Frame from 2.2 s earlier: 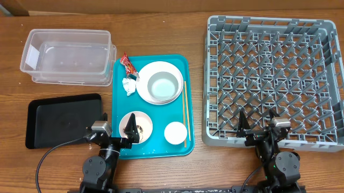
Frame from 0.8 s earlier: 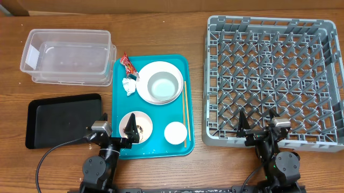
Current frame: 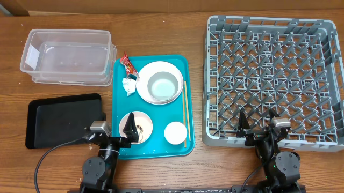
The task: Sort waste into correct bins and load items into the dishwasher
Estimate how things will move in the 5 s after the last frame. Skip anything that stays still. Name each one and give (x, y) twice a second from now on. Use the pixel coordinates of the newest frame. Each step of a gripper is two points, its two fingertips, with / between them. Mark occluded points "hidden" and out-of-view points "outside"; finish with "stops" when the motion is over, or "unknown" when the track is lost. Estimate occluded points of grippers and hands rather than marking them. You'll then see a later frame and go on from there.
white cup: (175, 133) (175, 133) (175, 133) (175, 133) (175, 133) (175, 133) (175, 132) (181, 93) (190, 86) (209, 87) (229, 88)
robot's left gripper: (105, 114)/(131, 113) (112, 111)/(137, 115) (115, 110)/(141, 117) (114, 95)/(144, 100) (153, 103)/(174, 106) (159, 129)/(177, 135) (164, 133)/(164, 133) (166, 85)/(166, 85) (179, 85)/(179, 85) (179, 85)/(180, 85) (170, 82)/(182, 82)
robot's right gripper: (242, 111)/(269, 110) (241, 112)/(269, 110) (238, 113)/(264, 108) (246, 107)/(275, 105) (229, 92)/(255, 90) (234, 85)/(256, 96) (234, 87)/(255, 97) (220, 85)/(235, 87) (198, 99)/(203, 85) (192, 100)/(195, 87) (211, 95)/(223, 92)

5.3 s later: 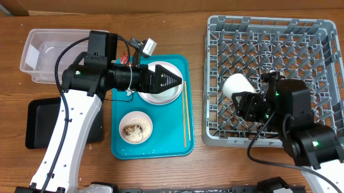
white cup: (240, 89) (239, 101) (240, 108) stops
pale grey bowl: (163, 86) (163, 86) (163, 86) (163, 86) (163, 86) (163, 86) (163, 89) (176, 73) hidden (320, 60) (299, 58)
robot's left gripper: (167, 81)/(181, 81) (166, 81)/(181, 80) (161, 85)/(176, 83) (123, 92)/(144, 87) (115, 96)/(137, 91) (82, 94)/(117, 85) (78, 105)/(114, 96) stops
robot's right gripper: (233, 96)/(249, 99) (235, 107)/(252, 111) (229, 95)/(256, 103) (207, 84)/(232, 86) (177, 87)/(196, 85) (174, 92)/(184, 92) (173, 91)/(177, 91) (189, 78)/(190, 78) (307, 68)/(307, 68) (325, 79)/(325, 79) (303, 70)/(303, 70)

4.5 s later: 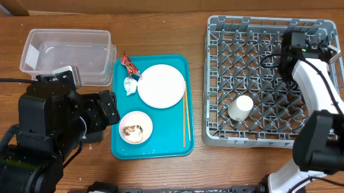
pale grey bowl: (320, 60) (297, 58) (301, 59) (305, 59) (306, 60) (305, 61) (305, 62) (293, 68) (281, 74) (278, 76) (276, 77)
robot's left gripper: (78, 105)/(114, 96) (78, 105)/(115, 95) (79, 104)/(115, 95) (79, 104)/(115, 94) (79, 104)/(115, 94) (79, 103)/(116, 94) (81, 101)/(117, 92) (85, 98)/(120, 89) (91, 94)/(125, 85) (101, 89)/(134, 80) (70, 112)/(106, 98)
robot's right gripper: (324, 79)/(324, 79) (301, 69)/(301, 69) (302, 63)/(302, 63) (320, 70)/(320, 70) (304, 67)/(304, 67) (308, 66)/(308, 66) (316, 69)/(316, 70) (306, 71)/(307, 71) (261, 70)/(276, 72) (193, 77)/(208, 77) (175, 86)/(186, 90)

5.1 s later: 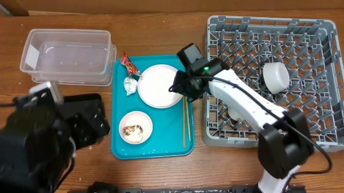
large pale pink plate: (161, 86) (158, 91) (156, 92) (199, 59) (276, 27) (290, 26) (280, 34) (270, 43) (267, 45) stops
red wrapper: (130, 65) (130, 69) (130, 72) stops
crumpled white napkin: (130, 85) (127, 89) (124, 93) (128, 93) stops
small pink dish with food scraps: (135, 128) (134, 132) (133, 136) stops
robot's left gripper: (66, 116)/(102, 102) (64, 123)/(100, 109) stops
robot's right gripper: (174, 89)/(184, 94) (172, 102)/(178, 105) (180, 106)/(180, 106) (210, 70)/(210, 70) (314, 57)/(314, 58) (298, 50)/(298, 50) (272, 50)/(280, 53) (230, 54)/(245, 56) (175, 107)/(185, 104) (179, 121)/(188, 118) (177, 119)/(184, 116)

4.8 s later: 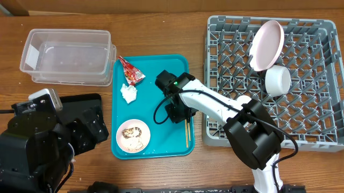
wooden chopstick: (185, 117) (186, 117) (185, 117) (179, 117) (176, 117) (176, 118) (180, 120) (177, 112) (192, 76) (212, 74) (218, 80)
robot's right gripper: (178, 120)/(185, 117) (181, 120)/(188, 117) (179, 117)/(186, 114) (180, 115)/(188, 112) (179, 118)/(188, 113) (175, 115)/(185, 110) (177, 123)/(186, 119) (181, 119)/(181, 119) (187, 73)/(187, 73) (209, 69)/(217, 68) (187, 76)/(199, 72)

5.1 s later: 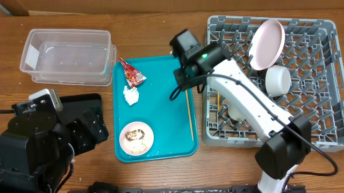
wooden chopstick: (189, 110) (189, 111) (187, 111) (187, 110) (209, 67) (214, 65) (212, 76) (211, 87) stops
robot's right gripper: (182, 83)/(194, 79) (182, 105)/(191, 102) (181, 109)/(190, 105) (186, 109)/(187, 109) (206, 56)/(207, 56) (211, 69)/(226, 69) (210, 63)/(242, 61) (244, 88)/(281, 86) (288, 77)/(328, 83) (258, 103)/(290, 105) (251, 107)/(280, 107)

